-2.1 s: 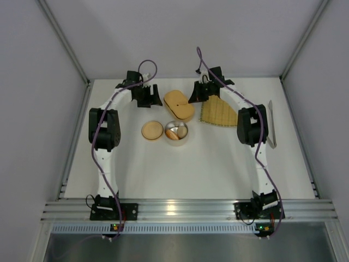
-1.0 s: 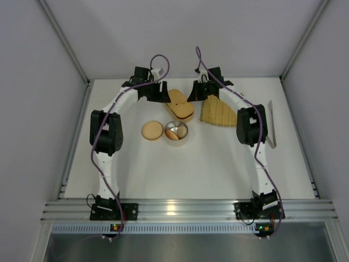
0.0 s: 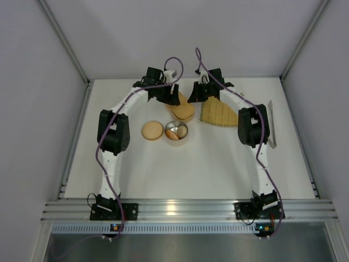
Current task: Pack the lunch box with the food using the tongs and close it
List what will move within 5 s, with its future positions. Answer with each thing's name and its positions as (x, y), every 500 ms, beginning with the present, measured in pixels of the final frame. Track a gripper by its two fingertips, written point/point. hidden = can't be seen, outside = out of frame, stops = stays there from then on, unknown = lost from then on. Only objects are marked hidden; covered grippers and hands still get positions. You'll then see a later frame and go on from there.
tan oblong lunch box lid: (179, 104) (179, 104) (179, 106) (179, 106) (179, 106) (178, 108) (178, 108) (179, 109) (179, 111) stops
tan oblong lunch box base: (179, 107) (179, 107) (179, 108) (179, 108) (179, 108) (178, 109) (178, 110) (179, 111) (179, 112) stops
robot's left gripper: (170, 101)/(180, 104) (172, 102)/(181, 106) (172, 101)/(180, 106) (171, 101)/(180, 107) (167, 104)/(177, 110) (168, 102)/(178, 109) (170, 102)/(179, 109) (172, 103)/(180, 111) (174, 103)/(181, 111) (174, 105)/(182, 112) (172, 110)/(180, 115)
robot's right gripper: (188, 103)/(188, 103) (188, 103)/(188, 103) (187, 105)/(190, 105) (187, 106)/(191, 106) (187, 109)/(192, 108) (190, 110)/(191, 110) (191, 114)/(192, 114) (190, 118)/(191, 118) (187, 122)/(192, 122) (189, 124)/(194, 124) (191, 116)/(194, 116)

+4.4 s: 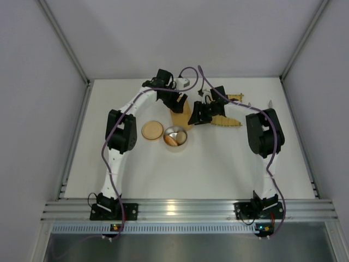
round tan lid: (152, 130) (152, 130) (152, 130) (152, 130) (152, 130) (152, 129) (152, 126) (153, 119) (160, 117) (164, 116) (179, 117)
robot's left gripper: (174, 105)/(182, 112) (172, 108)/(180, 113) (159, 111)/(167, 114) (137, 126)/(146, 129) (137, 132)/(146, 134) (140, 130)/(146, 131) (143, 129)/(144, 129) (141, 113)/(142, 114) (150, 112)/(151, 112) (144, 110)/(157, 115) (127, 103)/(140, 102)
robot's right gripper: (188, 124)/(194, 124) (191, 117)/(194, 117) (191, 111)/(195, 111) (195, 109)/(199, 108) (197, 115)/(201, 114) (197, 116)/(201, 115) (196, 114)/(201, 113) (182, 114)/(190, 113) (167, 120)/(173, 120) (169, 121)/(170, 121) (194, 101)/(196, 99)

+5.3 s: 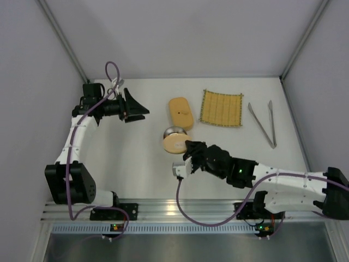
round tan lid: (177, 144) (174, 140) (174, 140) (174, 141) (173, 142) (171, 143) (172, 143) (173, 138) (175, 132) stops
robot's left gripper: (145, 117)/(149, 111) (156, 135)/(160, 134) (156, 137)/(159, 137) (155, 134)/(157, 133) (156, 134)/(157, 133) (159, 138)/(160, 138) (161, 137)/(161, 137) (163, 129)/(164, 129) stops
robot's right gripper: (186, 143)/(186, 140) (183, 138)/(183, 137) (183, 139)/(182, 138) (183, 140)/(182, 139) (182, 140)/(182, 139) (180, 142)/(180, 141) (181, 142)/(180, 141) (189, 139)/(186, 127) (215, 114)/(228, 98) (198, 131)/(211, 124) (188, 132)/(201, 128)

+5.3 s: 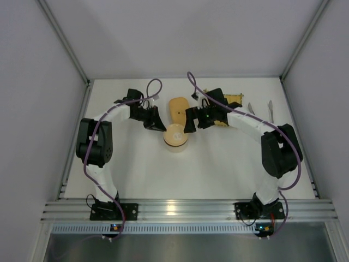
robot's left gripper: (166, 130)/(166, 130) (165, 131)/(166, 130) (159, 130)/(167, 130) (167, 127)/(171, 133) (173, 132)/(176, 139) (174, 133)/(177, 140) (174, 133)/(176, 140) (173, 133)/(175, 139) (173, 134)/(174, 141) (174, 135)/(175, 143) (171, 135)/(175, 144)
robot's right gripper: (184, 131)/(197, 127) (178, 136)/(191, 130) (177, 136)/(191, 131) (175, 138)/(188, 133) (175, 139)/(187, 135) (176, 139)/(189, 136) (181, 135)/(194, 135) (180, 135)/(192, 135) (180, 135)/(192, 135) (180, 136)/(192, 136) (182, 138)/(194, 137)

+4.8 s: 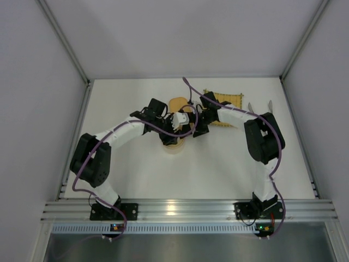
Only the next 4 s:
robot's left gripper: (173, 133)/(177, 143) (168, 133)/(173, 141) (165, 125)/(168, 128) (166, 127)/(168, 129) (167, 129)/(167, 130) (167, 129)/(168, 130) (161, 126)/(169, 133) (147, 119)/(161, 127) (116, 130)/(134, 133)
robot's right gripper: (181, 138)/(194, 137) (183, 138)/(195, 136) (182, 132)/(194, 130) (182, 133)/(194, 131) (182, 135)/(193, 134) (181, 137)/(192, 136) (183, 135)/(195, 133) (195, 124)/(207, 121) (233, 123)/(251, 118)

